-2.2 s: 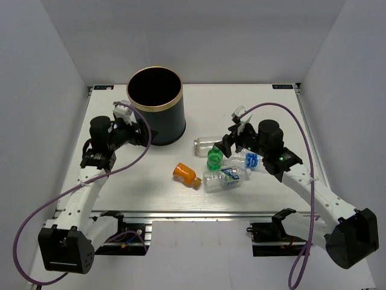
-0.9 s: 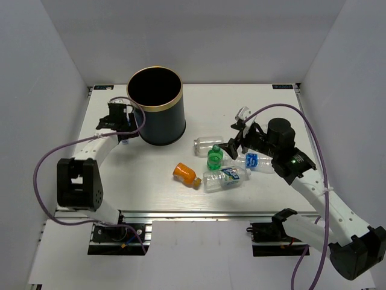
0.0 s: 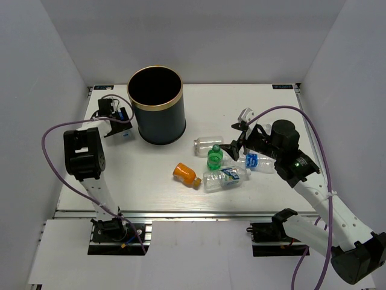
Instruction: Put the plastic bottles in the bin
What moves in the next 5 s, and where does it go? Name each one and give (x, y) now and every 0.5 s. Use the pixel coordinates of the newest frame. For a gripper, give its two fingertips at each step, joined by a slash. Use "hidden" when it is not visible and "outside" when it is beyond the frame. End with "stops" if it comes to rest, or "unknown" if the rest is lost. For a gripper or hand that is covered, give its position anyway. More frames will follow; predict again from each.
clear bottle with blue label: (118, 117) (117, 114) (110, 106) (100, 82) (117, 59) (141, 66) (156, 80) hidden (148, 104) stops
robot's left gripper: (113, 133)/(129, 127) (116, 128)/(128, 123) (113, 127)/(124, 122) (91, 93)/(106, 88) (119, 78)/(132, 77) (142, 73)/(154, 73) (140, 64)/(159, 65) (102, 107)/(126, 106) (109, 127)/(131, 125) (108, 129)/(131, 128) (107, 131)/(130, 131)
robot's right gripper: (219, 144)/(231, 126) (219, 145)/(231, 126) (219, 145)/(230, 126) (218, 146)/(228, 129) (218, 146)/(227, 130) (218, 146)/(227, 130) (216, 152)/(224, 132) (181, 168)/(185, 152) (182, 182)/(187, 166) (183, 182)/(186, 169) (162, 116)/(167, 100)

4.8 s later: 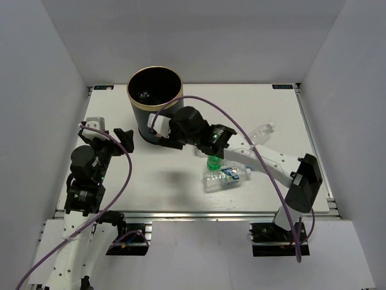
small orange bottle: hidden (154, 74) (155, 80) (156, 98) hidden (155, 106) (155, 106) (155, 106) (155, 106) (155, 106) hidden
robot's left gripper: (109, 130)/(131, 130) (107, 131)/(130, 131) (110, 131)/(133, 132) (120, 131)/(142, 136) (157, 136)/(165, 142) (195, 150)/(207, 162) (201, 151)/(217, 163) (212, 148)/(227, 159) (215, 144)/(227, 153) (191, 71)/(209, 76) (149, 59)/(165, 59)
robot's right gripper: (168, 139)/(172, 124) (156, 87)/(164, 71) (153, 74)/(162, 57) (155, 77)/(164, 57) (216, 94)/(228, 80) (242, 138)/(260, 127) (246, 141)/(266, 131) (245, 143)/(264, 132) (247, 143)/(266, 132) (247, 150)/(262, 140) (241, 158)/(256, 143)

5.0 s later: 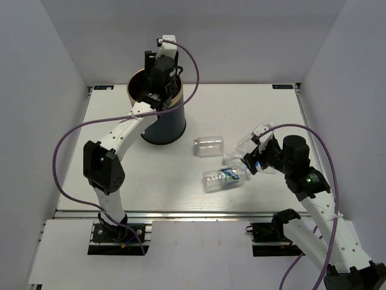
small green bottle: hidden hidden (160, 98) (164, 103) stops
wide clear bottle with blue-green label: (225, 178) (225, 178) (225, 178) (222, 179) (206, 148) (173, 90) (159, 76) (155, 82) (155, 94) (154, 101) (154, 101)
robot's left gripper: (148, 61)/(165, 61) (146, 58)/(169, 58) (154, 101)/(176, 107) (146, 111)/(167, 124) (135, 121)/(157, 132) (124, 124)/(148, 132) (122, 123)/(146, 131) (130, 124)/(152, 134) (164, 133)/(169, 137) (200, 130)/(209, 145) (212, 127)/(220, 143)
robot's right gripper: (241, 158)/(255, 143) (239, 182)/(238, 161) (231, 184)/(223, 166) (221, 187)/(216, 174) (205, 158)/(202, 144) (172, 98)/(174, 81) (157, 82)/(160, 66) (148, 94)/(151, 73) (174, 67)/(180, 53) (239, 130)/(253, 114) (251, 158)/(268, 142)

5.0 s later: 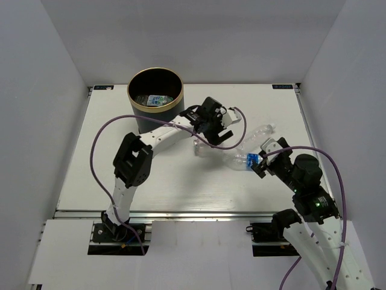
clear jar with silver lid: (209, 146) (206, 146) (206, 146) (207, 141) (213, 113) hidden hidden hidden hidden (163, 94) (163, 94)
clear bottle with blue label: (250, 162) (250, 162) (250, 162) (250, 162) (250, 162) (250, 162) (250, 162) (250, 162) (250, 162) (249, 163) (242, 141)
robot's left gripper: (212, 127)/(220, 143) (205, 137)/(211, 152) (204, 138)/(210, 152) (206, 135)/(213, 148) (211, 97)/(223, 112) (157, 58)/(179, 65) (146, 74)/(166, 78) (153, 62)/(177, 67) (164, 99)/(185, 109) (163, 109)/(183, 119) (161, 116)/(181, 128)
robot's right gripper: (251, 158)/(268, 142) (251, 159)/(268, 143) (249, 161)/(266, 145) (248, 162)/(265, 146) (249, 162)/(265, 146) (248, 164)/(264, 147) (248, 163)/(264, 147) (249, 153)/(262, 137) (249, 165)/(254, 148) (250, 171)/(253, 159) (246, 165)/(248, 154)

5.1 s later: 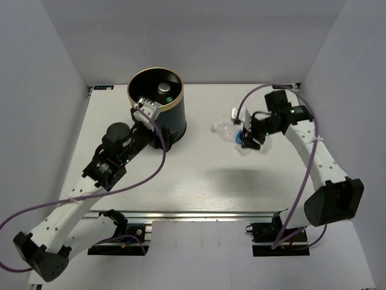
clear bottle with blue label: (241, 137) (203, 78) (169, 64) (153, 76) (147, 92) stops
clear unlabelled bottle with white cap: (255, 138) (255, 138) (255, 138) (255, 138) (255, 138) (255, 138) (255, 138) (255, 138) (254, 137) (228, 96) (200, 58)
robot's left gripper: (158, 118)/(177, 130) (124, 127)/(147, 136) (125, 130)/(148, 138) (126, 131)/(149, 140) (156, 126)/(174, 138) (217, 112)/(231, 125) (239, 126)/(250, 139) (247, 133)/(257, 147) (242, 139)/(249, 146) (232, 121)/(241, 129) (184, 77)/(199, 81)
robot's right gripper: (241, 147)/(242, 135) (197, 79)/(200, 65) (161, 70)/(163, 56) (153, 84)/(157, 65) (179, 58)/(188, 43) (256, 127)/(275, 117) (282, 148)/(307, 141) (276, 153)/(300, 147) (276, 154)/(299, 148) stops

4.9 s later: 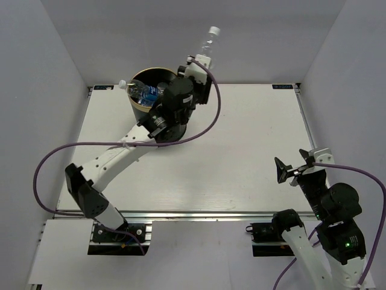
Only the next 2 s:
clear unlabelled bottle with white cap: (204, 57) (170, 67) (166, 78) hidden (164, 82)
robot's left gripper: (192, 77)/(207, 82) (160, 85)/(174, 87) (152, 88)/(169, 89) (155, 82)/(178, 84) (169, 80)/(191, 91)
robot's right gripper: (276, 157)/(299, 149) (275, 159)/(298, 151) (272, 161)/(295, 153) (271, 163)/(293, 153) (257, 162)/(277, 149)

